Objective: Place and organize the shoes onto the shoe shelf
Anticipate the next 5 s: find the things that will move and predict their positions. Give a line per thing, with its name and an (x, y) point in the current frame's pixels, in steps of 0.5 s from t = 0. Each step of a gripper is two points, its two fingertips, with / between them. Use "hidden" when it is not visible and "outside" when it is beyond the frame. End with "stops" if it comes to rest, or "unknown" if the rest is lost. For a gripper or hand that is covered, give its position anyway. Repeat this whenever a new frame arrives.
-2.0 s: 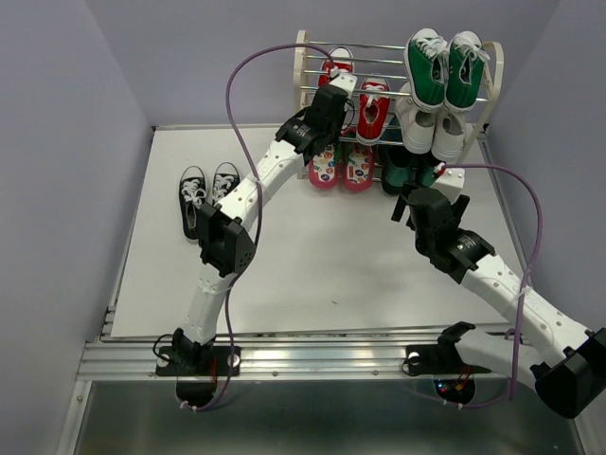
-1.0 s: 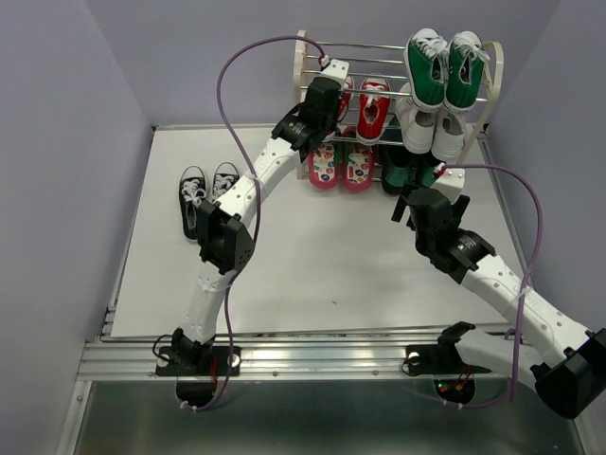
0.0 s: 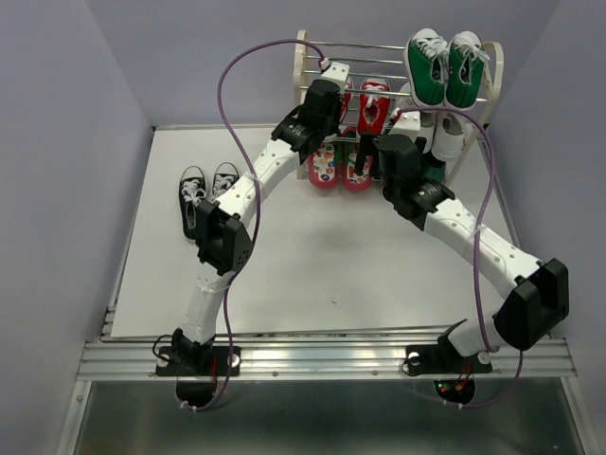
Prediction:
black sneaker: (224, 200) (224, 200) (224, 200) (224, 200) (224, 200) (224, 200) (238, 203) (273, 211) (307, 219) (323, 223) (323, 223)
robot's left gripper: (330, 115)/(332, 116) (333, 115)/(337, 115) (318, 124)/(349, 130) (255, 176)/(289, 173) (207, 226)/(235, 213) (216, 228)/(228, 223) (253, 228)/(255, 228) (319, 250)/(322, 250) (313, 245)/(344, 244) (252, 235)/(282, 224) (242, 237)/(271, 226)
robot's right gripper: (363, 153)/(398, 156) (361, 152)/(397, 156) (368, 162)/(403, 166) (374, 195)/(408, 197) (370, 213)/(403, 214) (371, 217)/(404, 218) (371, 219)/(403, 220) (370, 221)/(403, 222) (356, 235)/(386, 233) (333, 208)/(363, 206) (325, 212)/(354, 206)

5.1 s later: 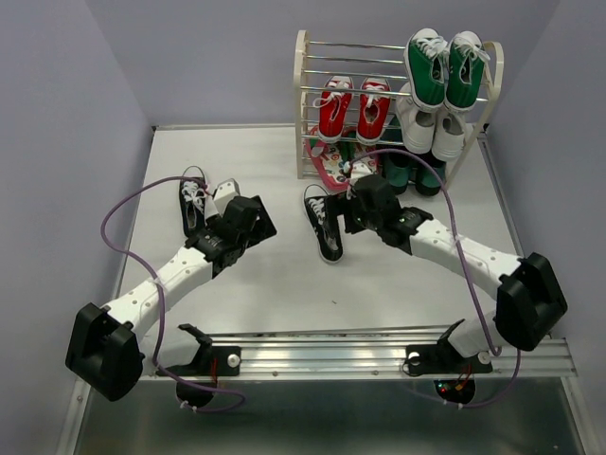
black sneaker: (323, 223) (323, 223) (322, 223) (321, 213) (315, 170) (339, 140) (358, 127) (350, 200) (344, 258) (344, 258) (341, 238)
robot's left gripper: (239, 236)/(268, 224) (231, 233)/(259, 219) (229, 233)/(258, 219) (229, 232)/(257, 219) (217, 226)/(245, 210) (208, 218)/(235, 200) (210, 214)/(237, 196) (216, 221)/(243, 205) stops
robot's right gripper: (321, 226)/(349, 216) (322, 255)/(349, 244) (332, 249)/(337, 247) (336, 237)/(340, 235) (334, 186)/(338, 184) (334, 107)/(340, 105) (340, 102)/(345, 100) (316, 273)/(326, 265) (323, 274)/(352, 263) (340, 281)/(360, 278) (352, 268)/(352, 268)

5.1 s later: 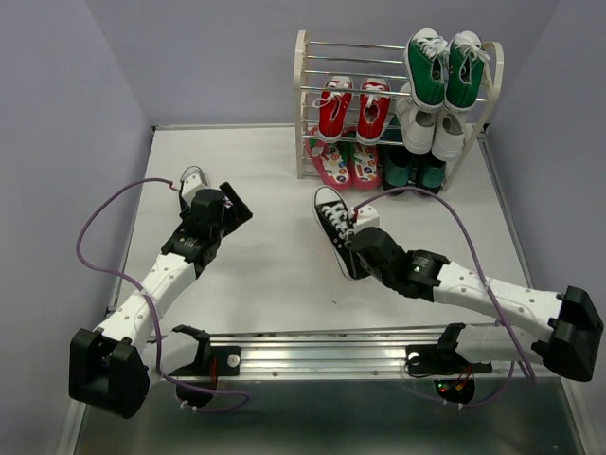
black sneaker: (340, 232) (347, 124) (362, 34) (383, 38) (375, 51) (372, 59) stops
robot's left gripper: (219, 223)/(245, 207) (215, 220)/(241, 203) (214, 216)/(241, 198) (212, 218)/(239, 200) (209, 217)/(235, 199) (198, 222)/(224, 202) (187, 224)/(212, 202) (185, 228)/(209, 206) (184, 228)/(207, 205) (183, 236)/(206, 215) (185, 233)/(205, 220)
robot's right gripper: (350, 256)/(350, 256) (328, 150)/(328, 150) (357, 75)/(358, 75) (380, 75)/(381, 75) (378, 64)/(384, 64) (369, 56)/(394, 59) (356, 67)/(395, 65) (364, 78)/(391, 77) (366, 76)/(393, 77) (355, 76)/(393, 74) (362, 72)/(401, 70)

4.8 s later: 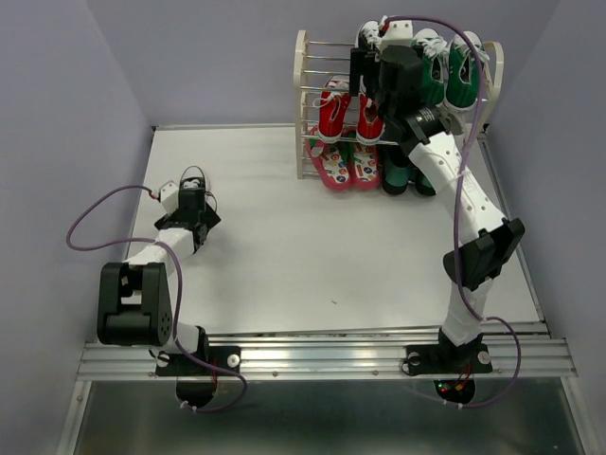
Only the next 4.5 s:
black sneaker: (193, 203) (194, 202) (210, 191) (267, 92) (320, 43) (332, 42) (329, 46) (333, 54) stops
robot's left gripper: (182, 238)/(206, 220) (196, 223)/(196, 223) (207, 213)/(208, 212) (244, 136)/(246, 135) (305, 61)/(307, 61) (316, 79)/(318, 78) (311, 73)/(325, 71) (309, 67)/(347, 62) (275, 110)/(315, 109) (235, 206)/(267, 195)
robot's right gripper: (359, 72)/(398, 70) (370, 75)/(410, 73) (383, 81)/(426, 77) (415, 100)/(460, 103) (421, 116)/(464, 123) (425, 116)/(469, 124) (424, 117)/(467, 124) (422, 118)/(465, 125) (418, 159)/(456, 171) (413, 214)/(446, 227)

